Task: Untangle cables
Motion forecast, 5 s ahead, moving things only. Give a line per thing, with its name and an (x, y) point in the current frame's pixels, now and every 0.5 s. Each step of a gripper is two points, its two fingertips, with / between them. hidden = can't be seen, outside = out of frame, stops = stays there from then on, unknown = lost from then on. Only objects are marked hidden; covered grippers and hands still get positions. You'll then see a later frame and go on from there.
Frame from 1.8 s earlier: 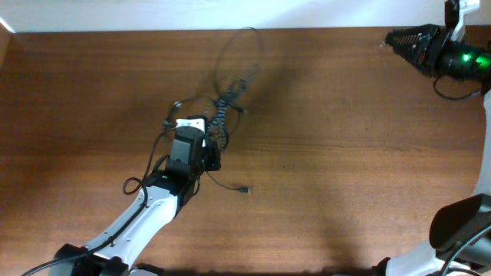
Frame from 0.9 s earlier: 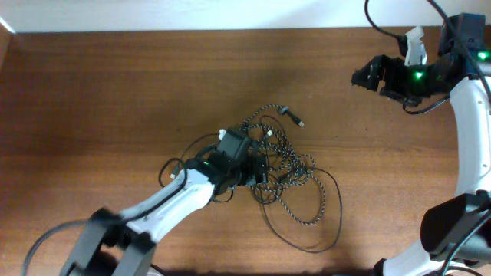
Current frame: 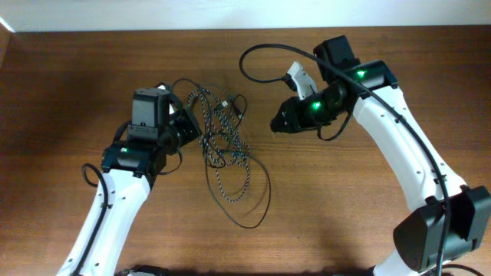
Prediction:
black-and-white braided cable: (221, 138) (218, 138) (216, 137) (213, 149) (209, 162) (208, 163) (209, 167) (212, 182) (214, 169) (210, 145) (213, 145)
thin black cable with large plug: (234, 169) (240, 144) (246, 119) (335, 100) hidden hidden hidden hidden hidden hidden hidden
long thin black cable: (219, 125) (222, 125) (225, 125) (234, 138) (240, 153) (239, 153) (239, 157) (237, 170) (232, 161) (226, 147) (232, 146)
robot's left gripper: (193, 121)/(193, 121) (174, 154)/(174, 154) (174, 154)/(174, 154) (146, 178)/(146, 178) (121, 188)/(121, 188) (123, 188)/(123, 188) (125, 189)/(125, 188) (161, 146)/(194, 129) (199, 169)/(202, 168) (184, 134)/(184, 134) (209, 131)/(209, 131)
robot's right gripper: (273, 127)/(283, 126) (221, 159)/(233, 149) (216, 168)/(221, 158) (388, 47)/(388, 47) outside outside outside (335, 57)/(358, 66) (355, 82)/(388, 92) (281, 133)/(296, 117) (239, 180)/(235, 153)

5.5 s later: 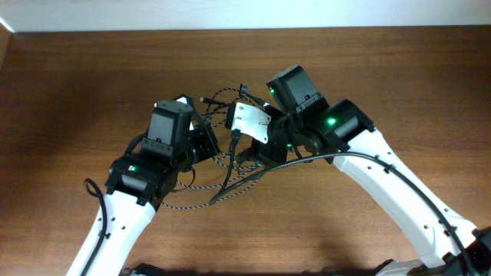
black-and-white braided cable: (219, 150) (227, 145) (236, 132) (232, 131) (229, 137) (227, 133) (214, 107) (204, 87) (203, 90) (204, 105) (186, 116)
long thin black cable: (242, 146) (248, 136) (246, 131) (246, 126) (251, 126) (251, 125) (236, 107) (222, 92) (215, 87) (265, 82) (265, 114)
robot's left gripper: (212, 135)/(212, 135) (211, 137)/(211, 137) (200, 130)/(200, 130) (209, 124)/(209, 124) (217, 127)/(217, 127) (185, 142)/(185, 142) (229, 107)/(229, 107) (174, 88)/(174, 88) (176, 89)/(176, 89) (177, 101)/(177, 101) (129, 120)/(129, 120)
robot's right gripper: (241, 157)/(245, 133) (243, 143)/(243, 143) (404, 57)/(416, 53) (245, 151)/(250, 130) (256, 141)/(266, 118) (310, 72)/(310, 72) (382, 38)/(424, 40) (257, 113)/(274, 117) (234, 91)/(244, 99) (321, 66)/(321, 67) outside

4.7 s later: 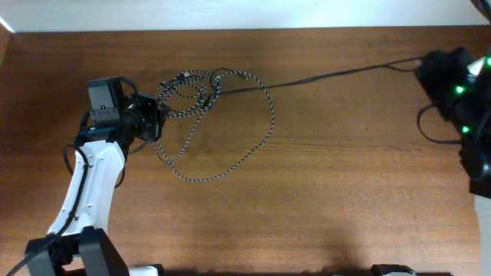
black-and-white braided cable: (205, 113) (173, 117) (208, 86) (216, 93) (213, 101) (210, 110) (217, 117) (227, 125) (236, 133) (220, 110) (204, 87)
long thin black cable: (299, 81) (242, 136) (249, 133) (242, 136) (278, 130) (315, 124) (315, 128) (305, 135) (295, 143) (288, 131) (281, 120)
robot's left gripper: (167, 108)/(167, 108) (143, 106)/(143, 106) (187, 72)/(187, 72) (190, 74)/(190, 74) (193, 78)/(193, 78) (191, 86)/(192, 83) (204, 86)/(204, 84) (206, 87)/(206, 87) (215, 126)/(219, 125) (208, 145)/(229, 122) (194, 112)/(194, 112)
robot's right gripper: (429, 58)/(429, 58) outside (285, 92)/(304, 87) (264, 119)/(268, 92) (257, 93)/(257, 93) (447, 79)/(447, 79) (302, 84)/(316, 64) (284, 92)/(287, 86) (271, 113)/(276, 114) (269, 116)/(279, 120) (257, 131)/(270, 133)

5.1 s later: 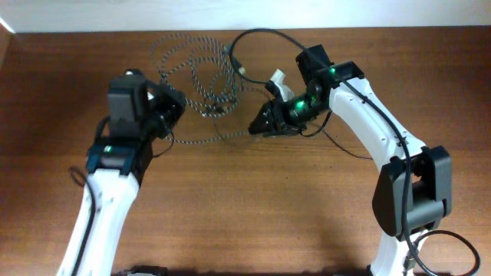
black-and-white braided cable: (202, 84) (198, 112) (190, 112) (190, 118) (196, 124) (204, 117) (211, 110) (220, 101) (229, 89) (239, 77) (271, 76)
long thin black cable: (280, 119) (265, 131) (269, 130) (271, 134) (272, 137) (280, 135) (287, 132) (294, 127) (300, 118) (306, 109) (331, 107)
robot's left gripper: (181, 95)/(181, 95) (169, 123)/(169, 123) (162, 109)/(162, 109) (161, 114)/(161, 114) (168, 119)/(168, 119) (171, 121)/(170, 121) (190, 112)/(190, 112) (188, 78)/(188, 78) (192, 79)/(192, 79) (201, 82)/(201, 82) (179, 133)/(179, 133)
robot's right gripper: (249, 130)/(261, 133) (224, 142)/(238, 144) (186, 110)/(204, 114) (266, 134)/(266, 134) (219, 127)/(230, 116) (216, 114)/(225, 102) (211, 126)/(226, 111) (264, 129)/(258, 118) (233, 96)/(248, 80) (204, 76)/(219, 63) (392, 34)/(392, 34)

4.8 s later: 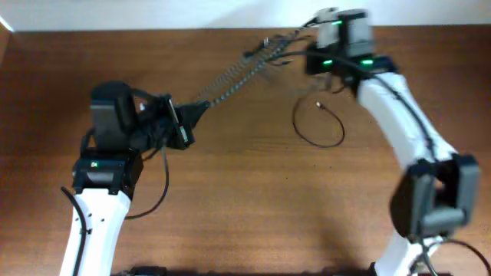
black-and-white braided cable: (245, 69) (322, 90) (298, 117) (277, 117) (260, 77) (242, 92) (222, 88) (215, 55) (163, 63) (242, 77) (232, 98)
long thin black cable: (311, 103) (372, 113) (339, 119) (308, 110) (283, 79) (257, 92) (249, 102) (238, 81) (196, 86) (232, 92) (236, 101)
robot's left gripper: (209, 97)/(209, 97) (136, 148)/(136, 146) (184, 93)/(211, 81) (263, 121)/(292, 135) (225, 84)/(225, 84) (212, 90)/(212, 90) (184, 96)/(185, 95) (171, 6)/(171, 6) (129, 19)/(129, 19) (220, 52)/(220, 52) (211, 71)/(211, 71)
robot's right gripper: (300, 53)/(300, 53) (446, 58)/(446, 59) (330, 109)/(330, 109) (317, 118)/(317, 118) (301, 124)/(305, 124) (298, 150)/(309, 145) (315, 157)/(343, 145) (305, 174)/(335, 159) (351, 153)/(392, 154) (316, 90)/(346, 94) (302, 60)/(323, 66)

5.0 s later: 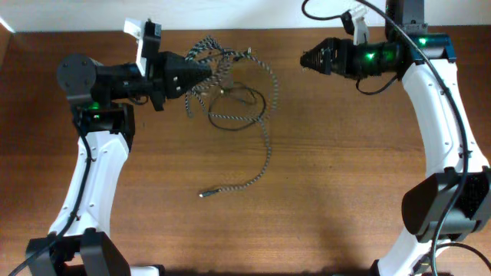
black-and-white braided cable: (232, 98) (232, 101) (232, 103) (232, 103) (232, 103) (233, 103) (237, 103) (240, 102) (225, 116) (209, 134) (198, 149)
long thin black cable: (236, 101) (236, 102) (237, 103) (237, 103) (237, 103) (239, 101) (247, 94) (255, 86) (330, 99) (382, 117) (381, 137)
robot's left gripper: (211, 71)/(211, 71) (211, 76)/(211, 76) (212, 76)/(212, 76) (212, 77)/(212, 77) (212, 77)/(212, 77) (212, 77)/(212, 77) (212, 77)/(212, 77) (210, 93)/(210, 93) (136, 137)/(136, 137) (154, 136)/(154, 136) (125, 150)/(125, 150)
robot's right gripper: (302, 60)/(323, 66) (287, 59)/(299, 54) (274, 56)/(276, 73) (228, 58)/(232, 78) (263, 30)/(265, 68) (239, 64)/(239, 64) (238, 57)/(238, 63) (290, 30)/(290, 30) (438, 52)/(438, 52) outside outside

